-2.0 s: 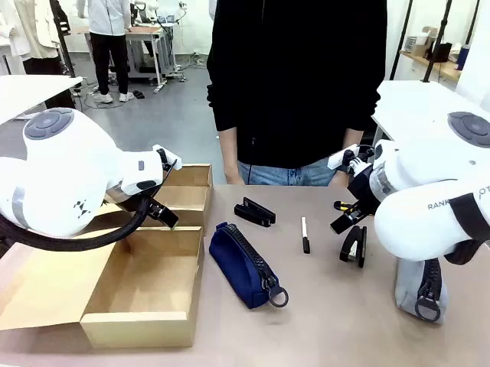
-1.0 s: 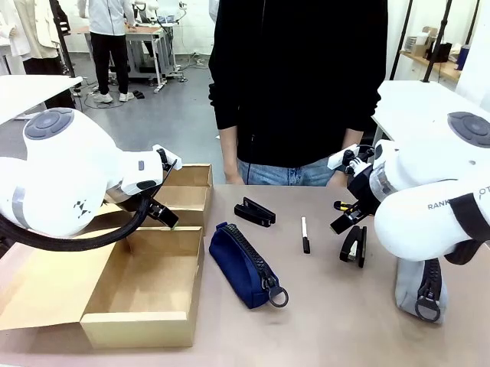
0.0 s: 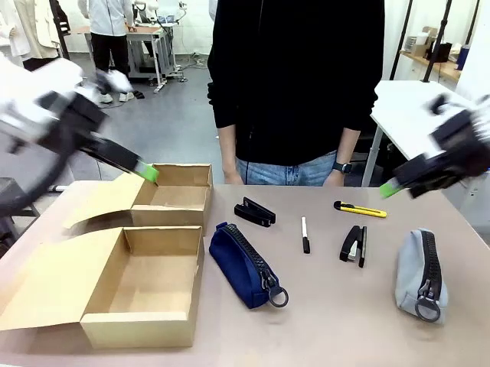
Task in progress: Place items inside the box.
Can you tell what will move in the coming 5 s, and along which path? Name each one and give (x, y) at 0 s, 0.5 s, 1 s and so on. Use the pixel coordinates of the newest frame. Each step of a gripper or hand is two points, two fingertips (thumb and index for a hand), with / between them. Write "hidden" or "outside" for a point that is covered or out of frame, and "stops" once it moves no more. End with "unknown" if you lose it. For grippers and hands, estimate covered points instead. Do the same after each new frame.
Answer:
light gray pencil case: (421, 276) (421, 276) (421, 276) (421, 276) (421, 276) (417, 264) (387, 209) (321, 167) (271, 146) (187, 160) (164, 181)
hand on the left: (243, 188)/(237, 199) (241, 188)/(234, 199) (239, 188)/(232, 199) (237, 189)/(230, 199) (236, 189)/(229, 199) (234, 186)/(227, 198) (238, 178)/(231, 189) (267, 156)/(258, 168) (264, 139)/(255, 148) (187, 142)/(170, 143) (171, 166)/(154, 165)
hand on the right: (322, 190)/(328, 201) (322, 190)/(328, 201) (325, 186)/(330, 198) (338, 168)/(339, 181) (392, 213)/(408, 232) (412, 257)/(439, 272) (386, 193)/(404, 200) (317, 154)/(311, 151) (283, 133)/(273, 125) (305, 159)/(306, 165) outside
robot's left gripper: (154, 178)/(135, 170) (24, 161)/(32, 182) outside/(2, 183) outside/(3, 188) stops
robot's right gripper: (409, 196)/(382, 193) outside outside outside outside outside outside outside (426, 239)/(414, 220) (433, 235)/(423, 214) (313, 231)/(280, 225)

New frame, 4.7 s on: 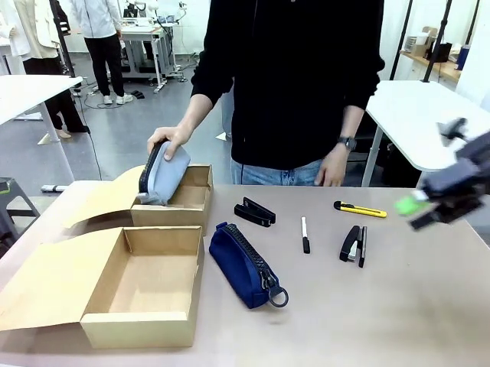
light gray pencil case: (164, 174) (165, 186) (166, 194) stops
navy blue pencil case: (245, 265) (245, 265) (245, 265) (245, 265) (245, 265) (245, 265) (245, 265) (245, 265) (245, 266) (247, 278) (252, 313)
hand on the left: (167, 158)/(149, 153) (174, 171)/(157, 174) (177, 184)/(162, 191) (183, 177)/(167, 180) (204, 156)/(193, 162) (207, 176)/(200, 186) (211, 176)/(205, 187) (210, 179)/(204, 189) (221, 187)/(215, 197) outside (235, 187)/(228, 198)
robot's right gripper: (408, 230)/(395, 212) (265, 245)/(227, 247) (258, 250)/(220, 258) (252, 258)/(214, 271) (256, 257)/(220, 271) (260, 245)/(224, 257) (259, 255)/(224, 269) (251, 262)/(230, 270) (247, 266)/(236, 270) (243, 274)/(241, 275) (261, 305)/(257, 305)

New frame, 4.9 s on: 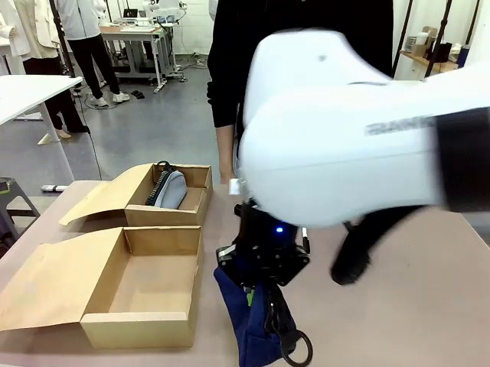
navy blue pencil case: (257, 315) (233, 306) (202, 295) (141, 281) (140, 277) (148, 268) (143, 278) stops
hand on the left: (235, 187)/(228, 198) outside outside outside outside outside (242, 174)/(233, 180) outside outside outside outside
robot's right gripper: (256, 304)/(253, 305) (255, 306)/(251, 306) (199, 287)/(195, 286) (148, 268)/(145, 267) (148, 264)/(145, 263) (152, 257)/(149, 257) (146, 279)/(144, 279) (145, 283)/(143, 283) (161, 285)/(123, 280) (159, 286)/(122, 280) (163, 273)/(117, 266)

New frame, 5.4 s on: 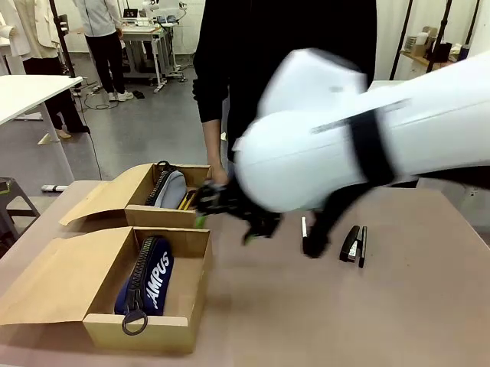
black stapler: (255, 213) (255, 213) (255, 213) (217, 172) (189, 185) (195, 193) stops
hand on the left: (228, 186)/(220, 196) (262, 175)/(259, 181) (265, 222)/(255, 226) (215, 167)/(203, 181) (199, 181)/(178, 188) (212, 165)/(199, 172) (218, 167)/(210, 175) (221, 180)/(214, 190) (225, 186)/(217, 196) (229, 186)/(221, 196) (232, 186)/(224, 197)
hand on the right: outside outside outside (323, 190)/(329, 200) (320, 190)/(326, 201) (317, 191)/(323, 202) (315, 190)/(321, 201) (315, 189)/(321, 201) (311, 185)/(316, 195) (306, 178)/(309, 186) (298, 199)/(306, 214)
robot's right gripper: (240, 245)/(198, 227) (281, 253)/(244, 223) (328, 238)/(297, 199) (441, 194)/(446, 146) (403, 226)/(395, 182) (429, 229)/(425, 184) (426, 229)/(422, 185) (426, 229)/(422, 185) (419, 233)/(396, 199) (442, 216)/(408, 192) (402, 216)/(366, 199)

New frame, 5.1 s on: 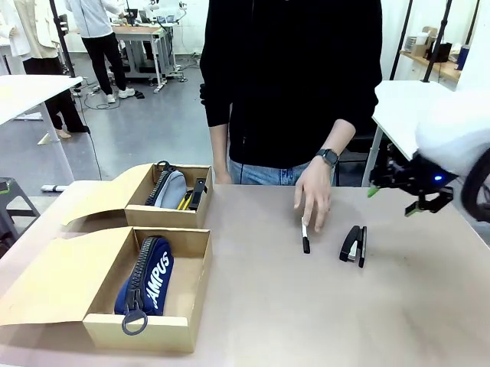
white pen with black cap: (305, 235) (301, 222) (298, 209) (277, 166) (265, 157) (235, 162) (188, 178) (182, 195) (182, 203) hidden hidden
hand on the left: (232, 187)/(224, 197) (232, 186)/(224, 196) (231, 185)/(223, 195) (243, 177)/(238, 182) (265, 151)/(263, 165) (236, 162)/(233, 170) (193, 173)/(185, 183) (188, 187)/(183, 197) (197, 184)/(191, 189) (217, 154)/(211, 161) (221, 176)/(215, 185)
hand on the right: (296, 207)/(305, 225) (297, 210)/(303, 223) (299, 212)/(301, 222) (277, 165)/(277, 173) (266, 154)/(269, 162) (277, 155)/(278, 166) (303, 171)/(305, 182) (319, 187)/(326, 196) (319, 189)/(326, 199) (315, 190)/(322, 201) (310, 189)/(317, 199)
robot's right gripper: (403, 215)/(369, 196) outside/(483, 200) (480, 258)/(466, 221) (454, 235)/(434, 204) (382, 223)/(347, 208) (381, 231)/(343, 226) (375, 244)/(337, 238) (366, 256)/(331, 247) (365, 252)/(335, 244) (360, 250)/(338, 244) (357, 249)/(341, 244)

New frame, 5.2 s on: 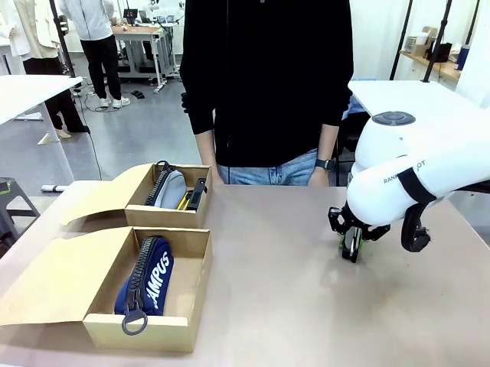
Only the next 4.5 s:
black and silver stapler: (351, 243) (341, 262) (331, 280) (292, 290) (332, 269) (358, 281) (364, 283) (362, 282) (350, 274) (341, 269)
cardboard box with lid: (150, 198) (150, 198) (150, 198) (150, 198) (150, 198) (158, 185) (167, 190) (168, 195) stops
hand on the left: (223, 185)/(216, 195) (215, 179)/(206, 188) (206, 173)/(197, 181) (168, 154)/(150, 165) (156, 154)/(143, 161) (160, 130)/(148, 140) (196, 141)/(179, 146) (207, 157)/(192, 159) (211, 158)/(195, 163) (214, 156)/(196, 163)
hand on the right: (308, 188)/(315, 199) (275, 176)/(278, 189) (241, 165)/(241, 179) (150, 164)/(145, 179) (101, 187)/(100, 213) (113, 171)/(103, 185) (158, 165)/(146, 194) (186, 180)/(189, 199) (198, 188)/(205, 201) (203, 191)/(211, 202)
robot's right gripper: (356, 247)/(340, 243) (330, 244)/(312, 243) (310, 268)/(292, 269) (291, 286)/(270, 288) (335, 270)/(314, 265) (341, 272)/(320, 267) (341, 272)/(320, 267) (365, 284)/(343, 279) (346, 272)/(325, 266) (335, 269)/(315, 263)

